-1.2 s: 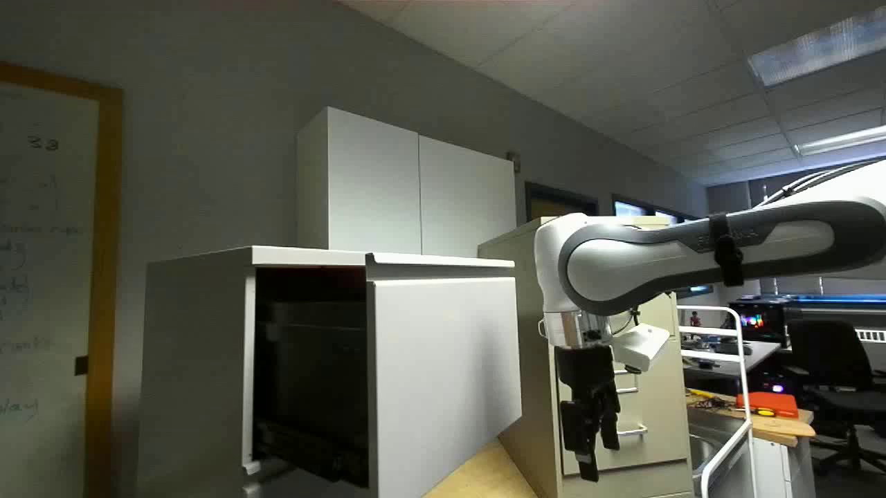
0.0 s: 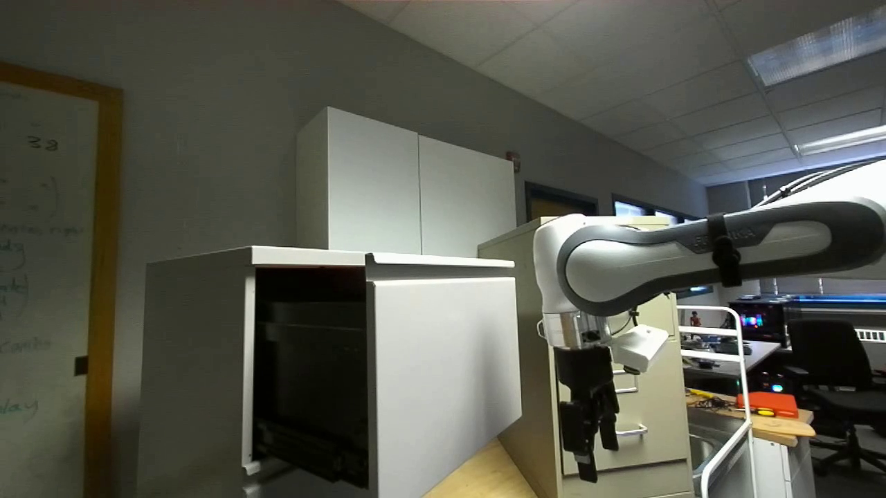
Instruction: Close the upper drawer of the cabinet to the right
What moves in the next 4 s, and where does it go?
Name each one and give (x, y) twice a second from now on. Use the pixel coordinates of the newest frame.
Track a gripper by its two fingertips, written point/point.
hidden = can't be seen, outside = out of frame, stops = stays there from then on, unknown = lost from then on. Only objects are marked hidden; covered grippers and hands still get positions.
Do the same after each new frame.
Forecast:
light grey cabinet drawer: (390, 365) (390, 365) (390, 365) (390, 365) (382, 365) (363, 363) (346, 360) (336, 359) (332, 357)
black two-finger robot gripper: (590, 480)/(611, 450) (569, 463)/(590, 436) (530, 415)/(545, 398) (493, 368)/(503, 361) (464, 338)/(469, 325) (413, 331)/(413, 313) (360, 351)/(354, 330) (336, 369)/(327, 347) (340, 368)/(330, 347)

